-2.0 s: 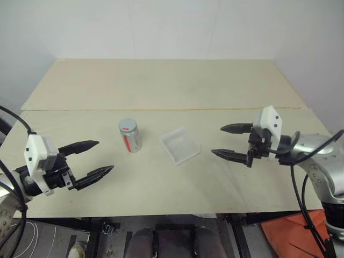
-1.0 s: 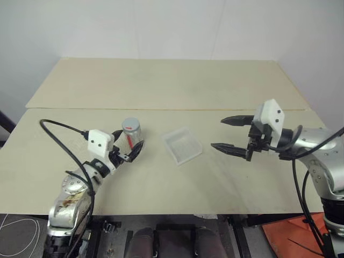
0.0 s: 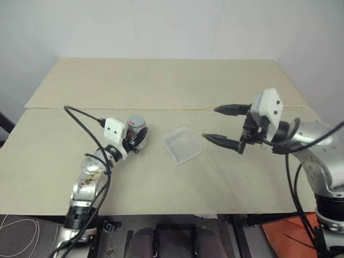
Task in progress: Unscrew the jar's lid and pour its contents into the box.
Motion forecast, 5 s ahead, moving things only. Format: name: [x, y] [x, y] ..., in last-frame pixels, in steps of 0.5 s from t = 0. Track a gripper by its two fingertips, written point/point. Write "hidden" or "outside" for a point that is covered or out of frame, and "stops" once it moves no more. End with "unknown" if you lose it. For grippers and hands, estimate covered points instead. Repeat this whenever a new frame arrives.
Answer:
silver jar with red stripe: [138, 135] [149, 127] [159, 126] [157, 134] [157, 144] [153, 134] [156, 132] [150, 132] [152, 134] [155, 134] [155, 133]
grey lid with red mark: [136, 122] [147, 112] [157, 110] [155, 119] [155, 128] [150, 119] [154, 117] [148, 116] [149, 118] [153, 118] [153, 117]
left gripper: [133, 124]/[147, 127] [149, 116]/[159, 126] [163, 116]/[168, 130] [164, 123]/[169, 139] [165, 133]/[168, 152] [160, 123]/[164, 139] [162, 121]/[167, 138] [157, 120]/[162, 136] [159, 122]/[164, 139] [162, 122]/[166, 138] [162, 121]/[166, 138]
right gripper: [213, 110]/[203, 135] [182, 102]/[172, 127] [155, 98]/[145, 120] [146, 108]/[150, 131] [146, 117]/[160, 149] [162, 105]/[159, 135] [147, 100]/[136, 126] [165, 101]/[155, 125] [173, 99]/[162, 121] [151, 100]/[140, 127] [151, 99]/[140, 125]

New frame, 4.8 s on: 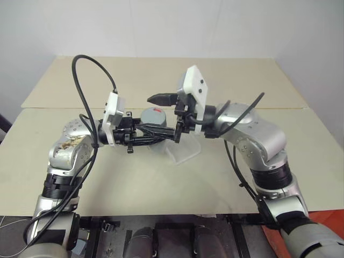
silver jar with red stripe: [155, 133] [154, 133] [153, 132] [153, 132] [155, 133] [156, 133] [155, 135] [149, 130] [153, 120] [172, 101] [182, 111]
grey lid with red mark: [153, 117] [152, 117] [151, 116] [151, 117] [153, 118] [154, 118] [170, 96] [212, 121] [222, 149] [228, 154] [229, 154]
left gripper: [162, 121]/[167, 138] [162, 121]/[166, 137] [161, 121]/[166, 137] [161, 121]/[167, 137] [163, 122]/[168, 138] [163, 122]/[169, 138] [162, 124]/[167, 140] [156, 119]/[161, 133] [156, 109]/[165, 122] [180, 95]/[186, 102] [191, 110]/[195, 114]
right gripper: [147, 100]/[135, 126] [158, 98]/[147, 123] [170, 96]/[158, 120] [173, 101]/[164, 126] [160, 104]/[153, 132] [150, 106]/[143, 129] [163, 87]/[157, 102] [208, 116]/[200, 123] [226, 140]/[213, 150] [215, 129]/[206, 144] [213, 126]/[204, 142]

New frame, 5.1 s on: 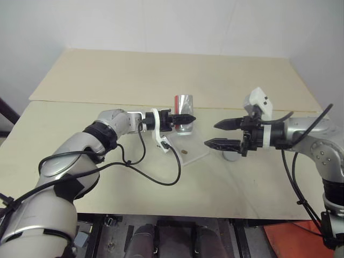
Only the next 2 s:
silver jar with red stripe: [184, 114] [160, 99] [146, 121] [143, 128] [141, 129]
left gripper: [192, 114]/[196, 118] [164, 101]/[164, 87] [143, 114]/[156, 115] [138, 121]/[154, 125] [118, 126]/[135, 140]

